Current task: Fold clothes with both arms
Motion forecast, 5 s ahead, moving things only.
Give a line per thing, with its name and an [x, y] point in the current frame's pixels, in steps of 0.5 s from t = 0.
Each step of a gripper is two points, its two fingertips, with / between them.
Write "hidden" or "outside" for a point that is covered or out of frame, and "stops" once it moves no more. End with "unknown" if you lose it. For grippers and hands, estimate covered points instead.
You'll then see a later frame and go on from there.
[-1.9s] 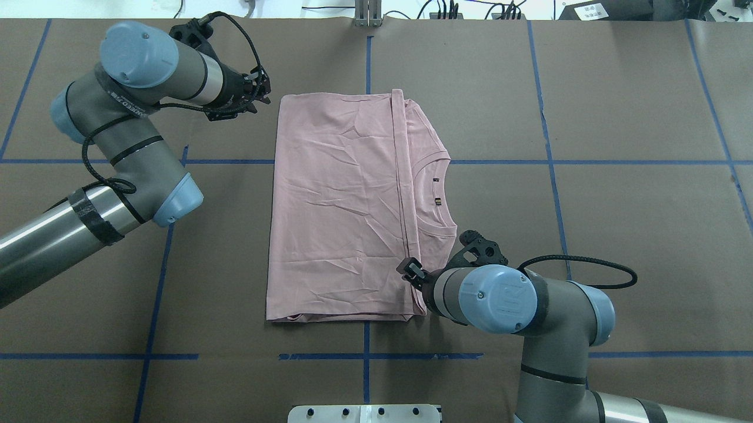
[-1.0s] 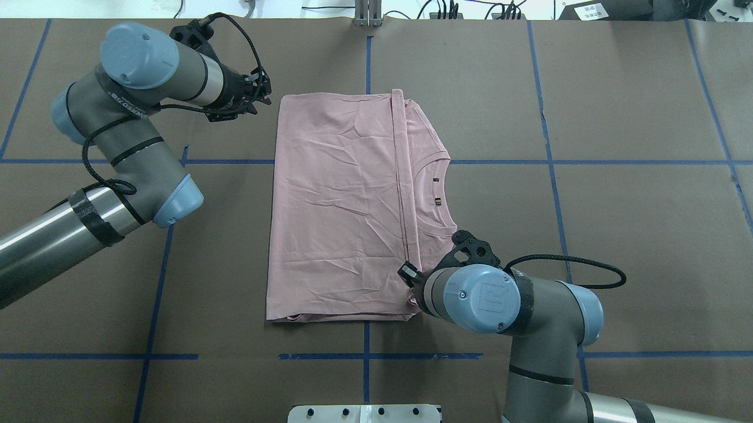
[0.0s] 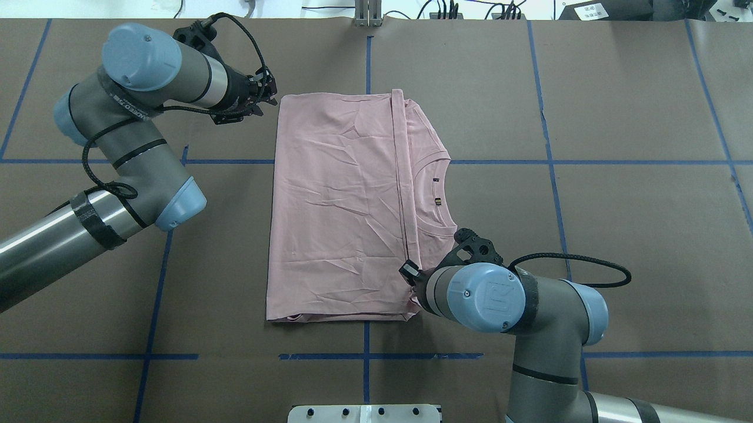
robot's left gripper: [263, 112]/[276, 103] [263, 112]/[276, 102] [263, 113]/[275, 102] [263, 113]/[275, 103] [263, 113]/[275, 103] [259, 116]/[272, 106] [268, 196]/[281, 183] [264, 294]/[281, 279] [262, 327]/[279, 311] [265, 328]/[283, 313] [274, 320]/[282, 313]
robot's right gripper: [418, 288]/[419, 289] [412, 282]/[430, 297] [410, 280]/[433, 300] [412, 283]/[431, 300] [416, 287]/[428, 298] [419, 290]/[421, 291] stops

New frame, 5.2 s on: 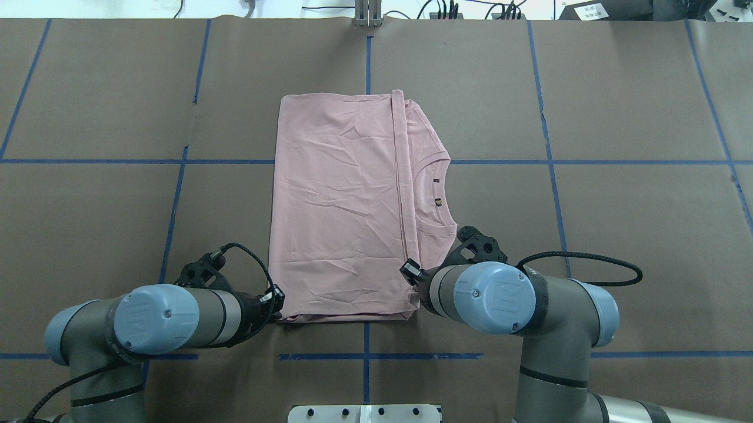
pink shirt: [355, 208] [357, 210] [360, 194] [361, 180] [361, 174] stops
robot's left gripper: [277, 312]/[277, 312] [277, 301]/[278, 300] [286, 229]/[287, 229] [280, 155]/[281, 154] [274, 135]/[275, 135] [279, 131]/[280, 130] [243, 100]/[260, 88] [218, 95]/[251, 74] [117, 84]/[154, 77] outside outside
robot's right gripper: [418, 287]/[420, 288] [420, 285]/[422, 286] [430, 235]/[432, 237] [419, 156]/[421, 158] [413, 127]/[414, 128] [406, 121]/[409, 124] [422, 73]/[444, 89] [441, 59]/[475, 81] [550, 53]/[588, 67] [716, 58]/outside outside

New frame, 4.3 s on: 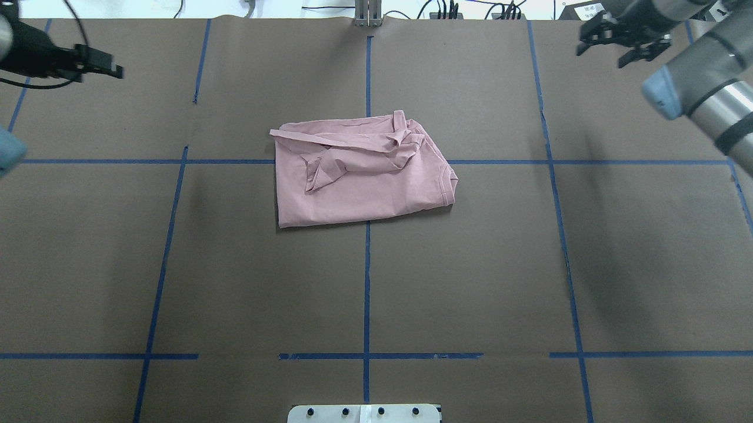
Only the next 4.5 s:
robot's left gripper: outside/[30, 64] outside outside outside outside outside outside outside stops
robot's right gripper: [671, 54]/[711, 57] outside outside outside outside outside outside outside outside outside

